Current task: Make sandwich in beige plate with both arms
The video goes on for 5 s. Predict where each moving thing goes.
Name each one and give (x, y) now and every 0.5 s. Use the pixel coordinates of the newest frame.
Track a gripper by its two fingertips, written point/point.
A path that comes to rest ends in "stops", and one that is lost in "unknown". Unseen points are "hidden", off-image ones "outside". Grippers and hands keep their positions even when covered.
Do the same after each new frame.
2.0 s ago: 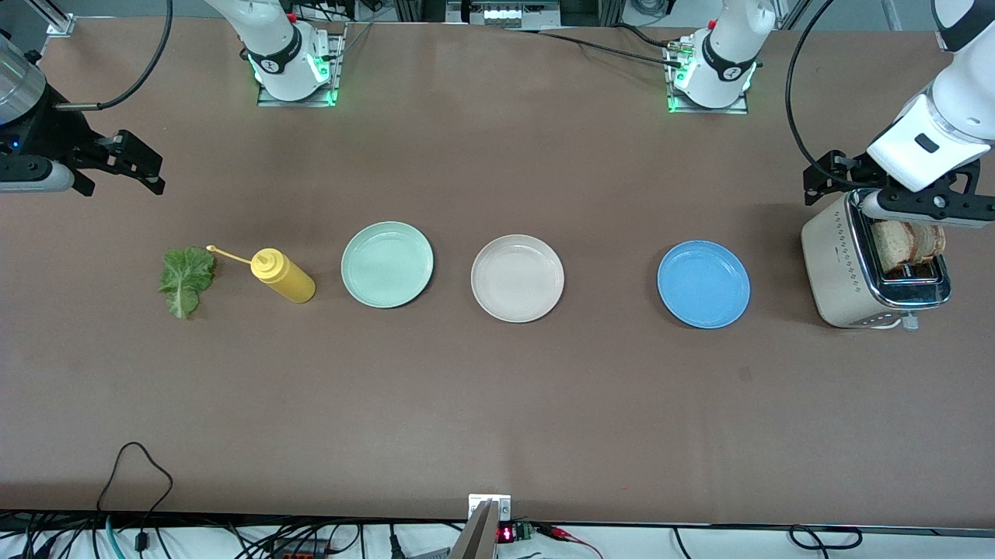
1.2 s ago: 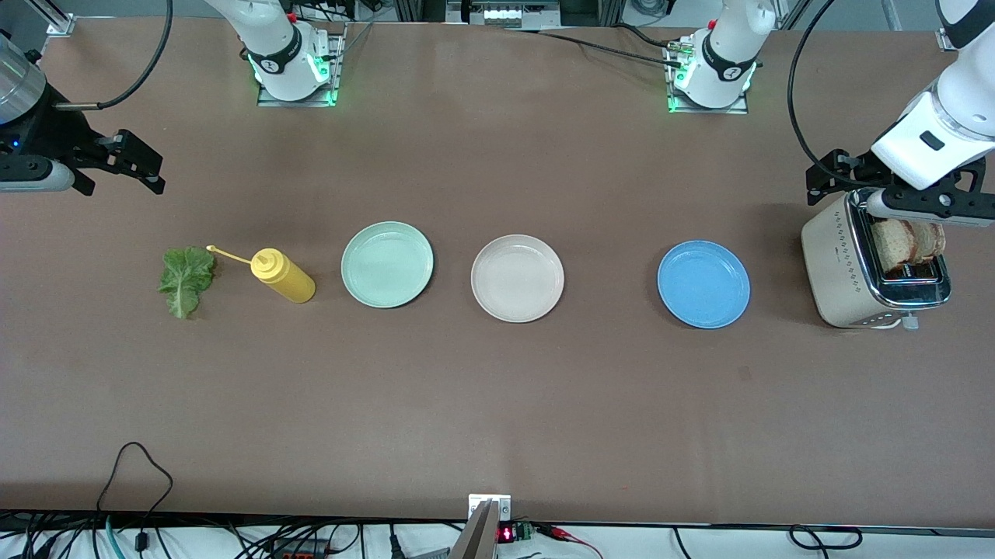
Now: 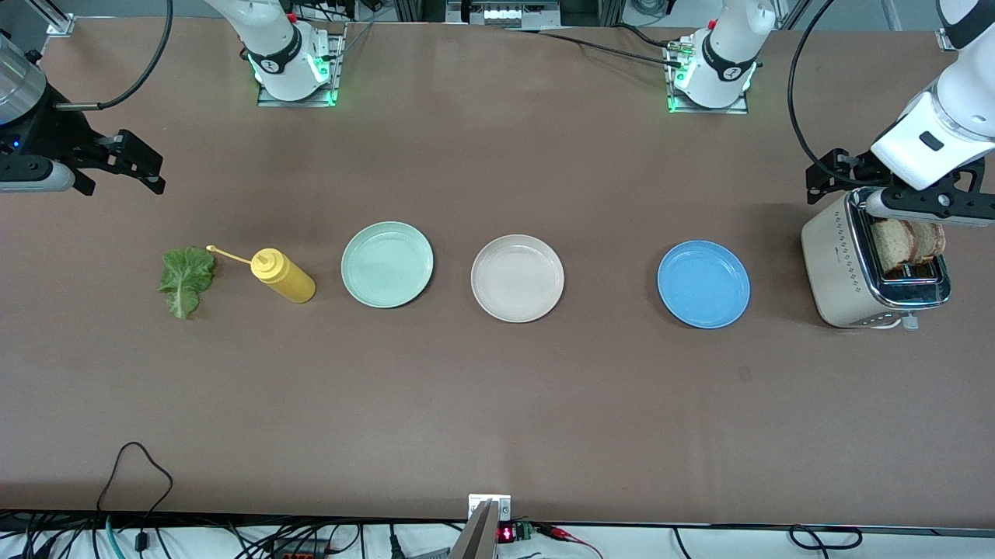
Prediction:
bread slice: (891, 248) (891, 248) (891, 248) (891, 248) (891, 248) (891, 248) (893, 244) (908, 233) (812, 230) (671, 248) (551, 272)
robot's left gripper: (811, 198)/(875, 205) (804, 194)/(865, 200) (860, 215)/(925, 215) (898, 233)/(957, 236) (884, 245)/(928, 249) (885, 245)/(911, 247) (901, 240)/(906, 240) (942, 214)/(948, 215) (854, 219)/(859, 221) (655, 229)/(659, 232) (560, 271)/(562, 273)

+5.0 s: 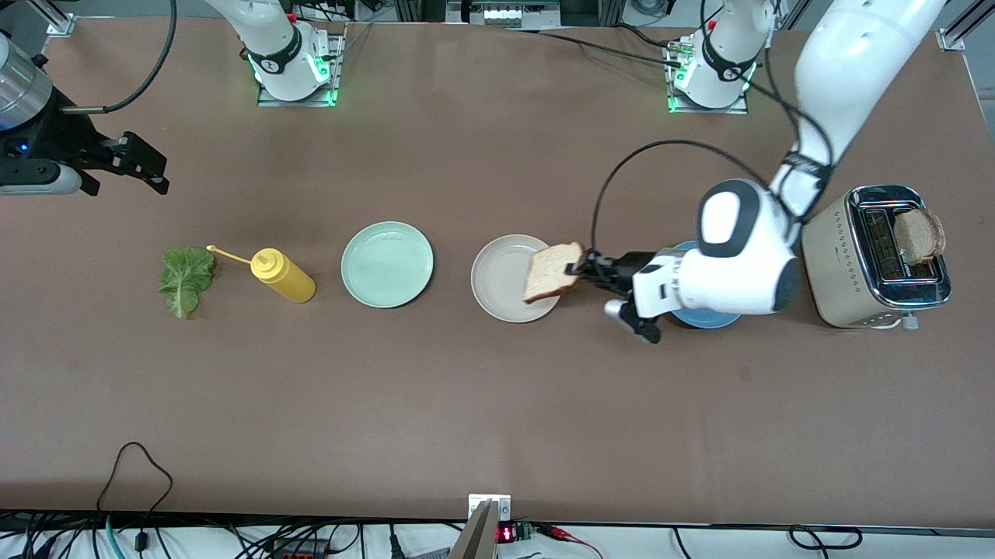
bread slice: (554, 272) (521, 271) (515, 270) (516, 275) stops
yellow mustard bottle: (283, 275) (283, 275) (283, 275) (283, 275) (283, 275) (283, 275) (284, 275) (288, 275) (294, 276) (296, 280) (291, 295)
robot's left gripper: (566, 269)/(569, 271) (532, 270)/(533, 272) (528, 268)/(530, 270) (538, 272)/(549, 287) (581, 258)/(607, 290) (658, 249)/(693, 280) (759, 217)/(814, 241) (818, 202)/(882, 219) (798, 187)/(861, 202) (801, 179)/(864, 190) (805, 179)/(869, 190)
robot's right gripper: (99, 191)/(163, 190) (104, 197)/(167, 190) (119, 234)/(164, 206) (154, 263)/(177, 222) (213, 277)/(224, 234) (243, 288)/(253, 247) (270, 303)/(279, 263) (291, 304)/(299, 263) (305, 301)/(311, 261) (314, 295)/(318, 269) (313, 310)/(316, 290)

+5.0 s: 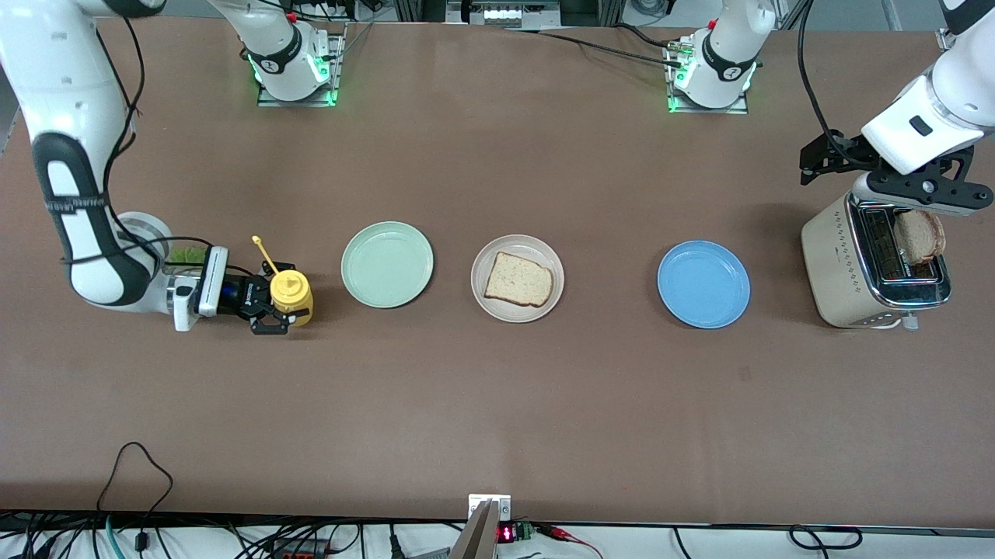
yellow mustard bottle: (291, 297) (325, 304) (377, 306) (421, 293) (459, 278) (456, 288) (405, 310) (351, 315) (289, 289) (253, 267) (269, 262)
robot's left gripper: (805, 179)/(868, 190) (791, 178)/(853, 191) (777, 178)/(839, 192) (775, 178)/(838, 193) (767, 176)/(829, 192) (786, 184)/(848, 196) stops
robot's right gripper: (313, 312)/(316, 291) (331, 327)/(333, 304) (373, 325)/(375, 305) (418, 312)/(420, 294) (453, 299)/(452, 284) (451, 308)/(451, 293) (401, 330)/(406, 311) (341, 334)/(347, 312) (291, 307)/(294, 284) (274, 281)/(276, 259) (294, 272)/(295, 253)

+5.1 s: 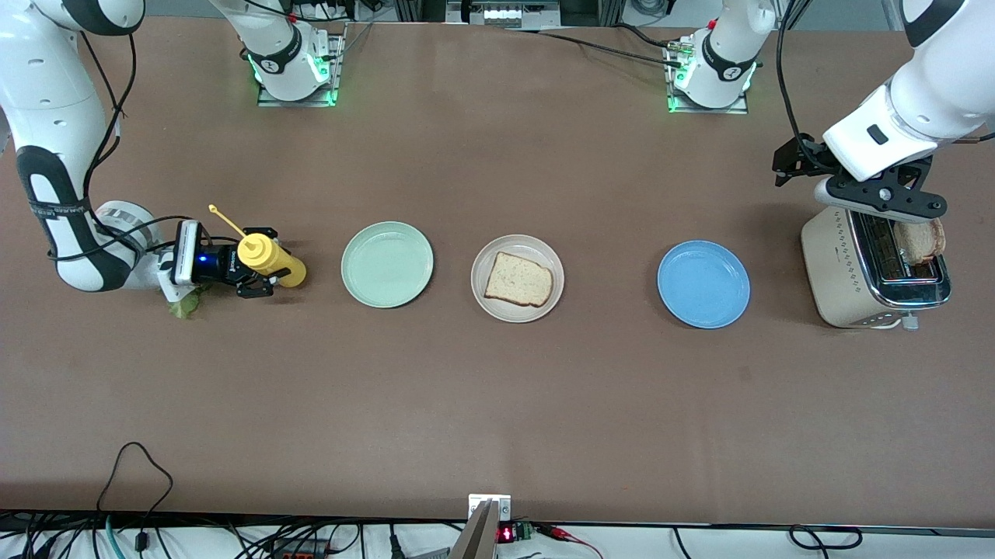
robot's right gripper: (294, 271)/(295, 252) (291, 271)/(293, 253) (291, 275)/(293, 250) (276, 283)/(280, 243) (245, 276)/(248, 236) (168, 271)/(172, 227) (119, 279)/(137, 235) (100, 277)/(143, 255) (149, 288)/(192, 280) (157, 303)/(199, 295) (172, 307)/(187, 303)

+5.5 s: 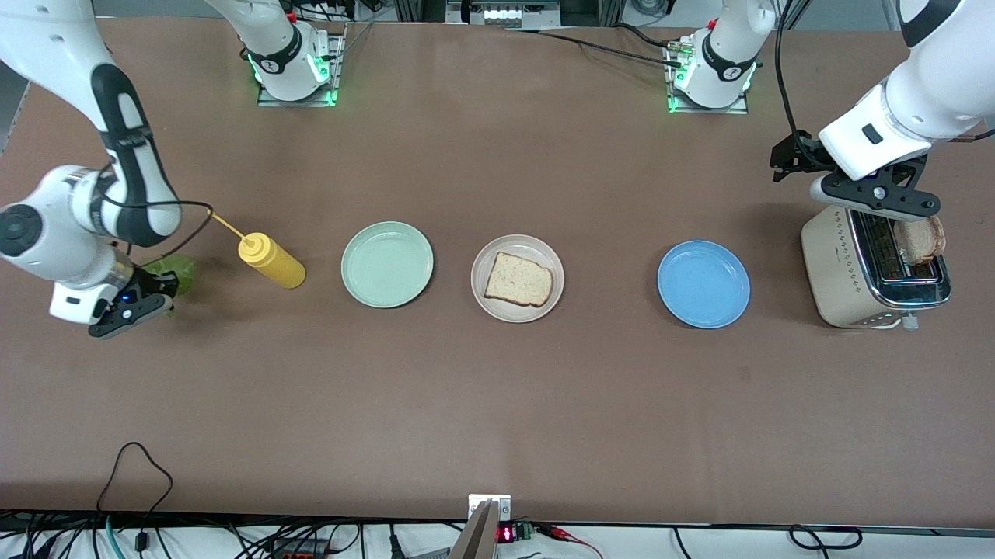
green lettuce leaf: (168, 279) (137, 267) hidden hidden (463, 276) (501, 285) (514, 289) stops
robot's left gripper: (778, 176)/(839, 190) (777, 176)/(839, 190) (778, 176)/(839, 189) (778, 176)/(840, 189) (779, 176)/(840, 190) (779, 176)/(840, 190) (779, 176)/(840, 189) (787, 178)/(848, 190) (787, 178)/(848, 191) (785, 182)/(846, 194) (869, 209)/(930, 213)
robot's right gripper: (163, 307)/(165, 306) (156, 290)/(157, 288) (284, 271)/(284, 269) (416, 262)/(417, 260) (503, 283)/(503, 281) (523, 293)/(524, 291) (535, 294)/(537, 288) (517, 310)/(535, 277) (418, 307)/(452, 266) (328, 286)/(376, 258) (219, 273)/(275, 261)

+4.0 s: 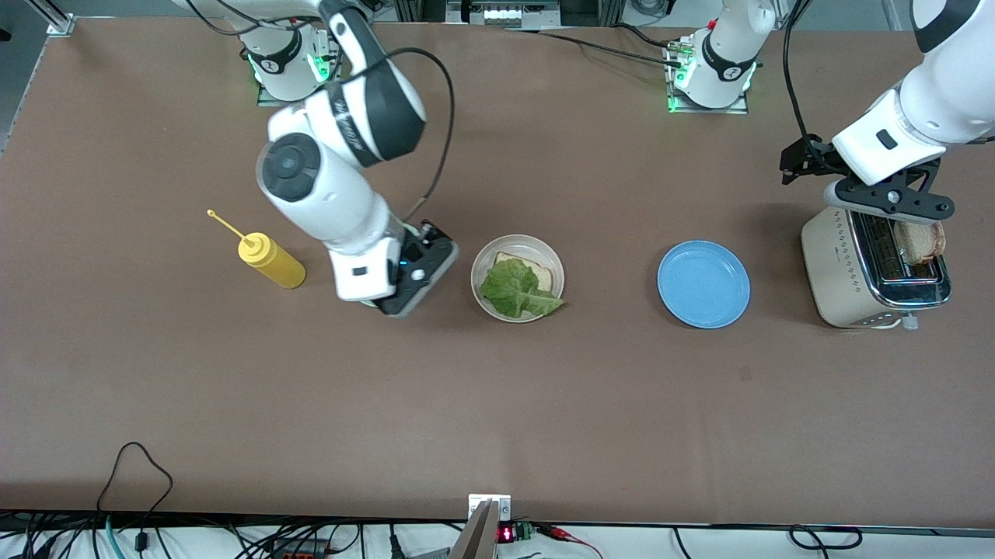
bread slice: (916, 239) (916, 239) (916, 239) (916, 239) (916, 239) (916, 238) (930, 224) (910, 193) (773, 196) (650, 232) (527, 268)
robot's left gripper: (787, 179)/(848, 191) (786, 182)/(846, 194) (878, 210)/(939, 214) (926, 228)/(987, 233) (923, 233)/(970, 237) (924, 233)/(932, 234) (943, 219)/(949, 220) (984, 167)/(992, 169) (763, 179)/(769, 183) (609, 233)/(613, 237) (525, 267)/(528, 269)
robot's right gripper: (411, 305)/(446, 265) (322, 285)/(371, 258) (208, 272)/(266, 261) (131, 228)/(191, 227) (128, 183)/(188, 186) (103, 184)/(166, 186) stops

